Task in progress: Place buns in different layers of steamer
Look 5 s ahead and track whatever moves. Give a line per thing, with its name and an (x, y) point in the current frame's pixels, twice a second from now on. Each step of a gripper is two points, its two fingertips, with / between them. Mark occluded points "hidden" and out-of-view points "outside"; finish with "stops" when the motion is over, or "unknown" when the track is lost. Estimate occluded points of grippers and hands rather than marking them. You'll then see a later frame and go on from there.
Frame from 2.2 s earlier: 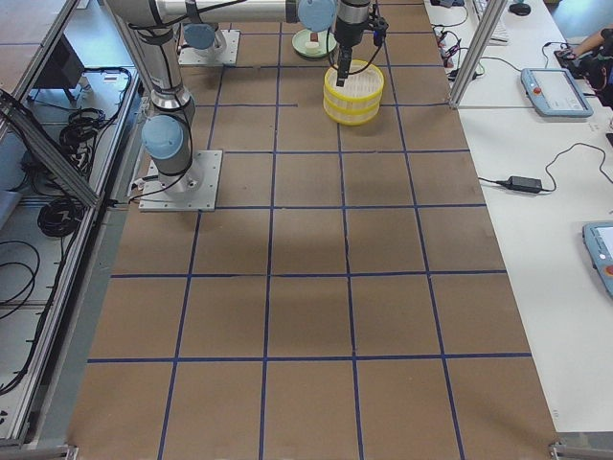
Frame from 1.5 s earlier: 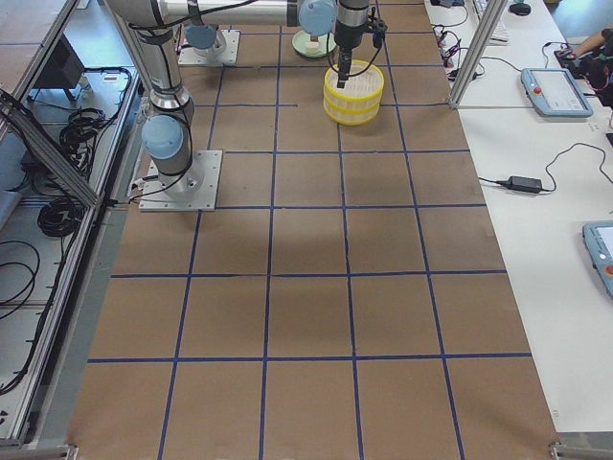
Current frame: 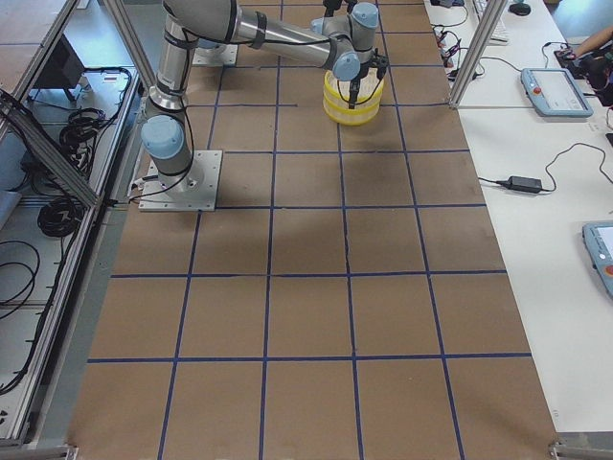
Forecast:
yellow steamer layer: (353, 85) (353, 83) (352, 80) (348, 77) (343, 74) (338, 68) stops
robot's left gripper: (324, 31)/(321, 39) (318, 38)/(316, 47) (317, 43)/(316, 51) (316, 42)/(316, 50) (311, 45)/(310, 53) (310, 46)/(309, 52) (314, 45)/(314, 46) (326, 28)/(327, 29) (349, 57)/(349, 58) (354, 73)/(356, 77) (357, 62)/(357, 71)
robot's right gripper: (354, 93)/(352, 108) (353, 101)/(353, 103) (351, 94)/(351, 95) (347, 95)/(347, 96) (345, 92)/(345, 94) (338, 87)/(338, 89) stops

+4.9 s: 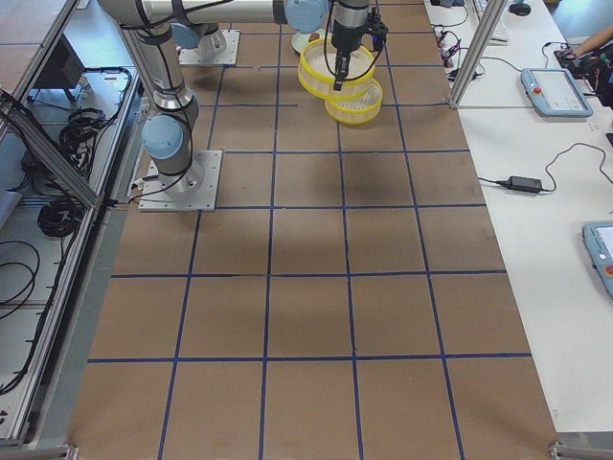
yellow steamer layer: (336, 70) (343, 71) (350, 72) (357, 73) (356, 77) (354, 82) stops
robot's left gripper: (356, 64)/(357, 72) (356, 50)/(353, 61) (335, 32)/(332, 45) (320, 23)/(317, 36) (313, 28)/(311, 40) (312, 35)/(311, 42) (321, 25)/(320, 26) (336, 13)/(336, 14) (345, 16)/(345, 18) stops
robot's right gripper: (337, 88)/(337, 90) (338, 87)/(338, 89) (348, 84)/(347, 86) (351, 87)/(351, 89) (353, 94)/(352, 95) (349, 98)/(348, 99) (353, 95)/(353, 97) (351, 98)/(351, 99) stops

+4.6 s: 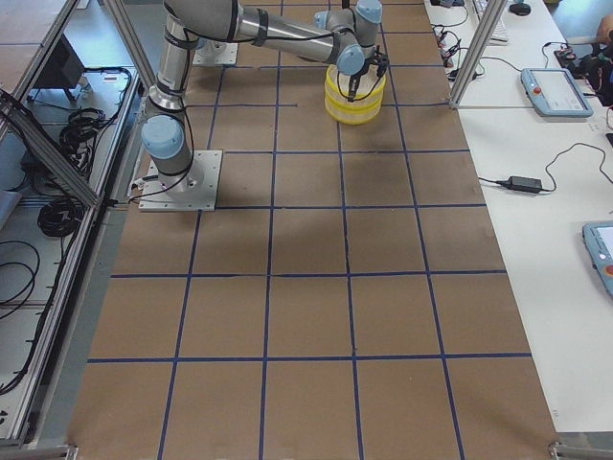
robot's left gripper: (345, 15)/(345, 17) (342, 14)/(342, 16) (342, 16)/(341, 18) (342, 20)/(342, 21) (341, 23)/(341, 24) (343, 23)/(343, 25) (348, 32)/(348, 33) (349, 39)/(350, 40) (354, 49)/(355, 49) (354, 59)/(360, 61) (354, 52)/(363, 56)
robot's right gripper: (351, 99)/(351, 101) (351, 100)/(351, 102) (352, 100)/(351, 101) (353, 99)/(352, 101) (350, 100)/(349, 104) (348, 99)/(346, 106) (344, 97)/(342, 105) (346, 92)/(343, 101) (351, 76)/(349, 87) (337, 60)/(335, 78) (334, 60)/(333, 79)

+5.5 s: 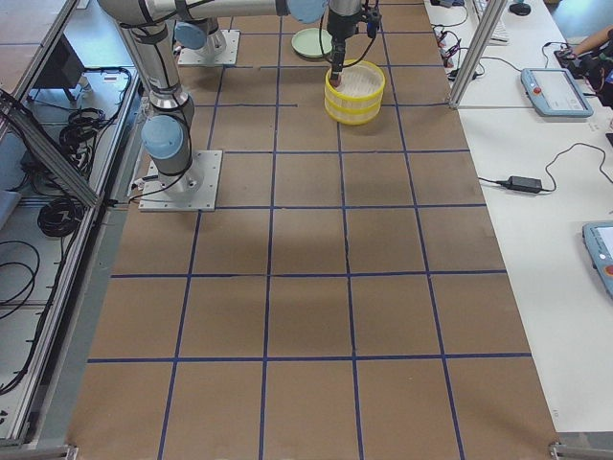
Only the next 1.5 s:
robot's left gripper: (353, 26)/(355, 34) outside outside outside

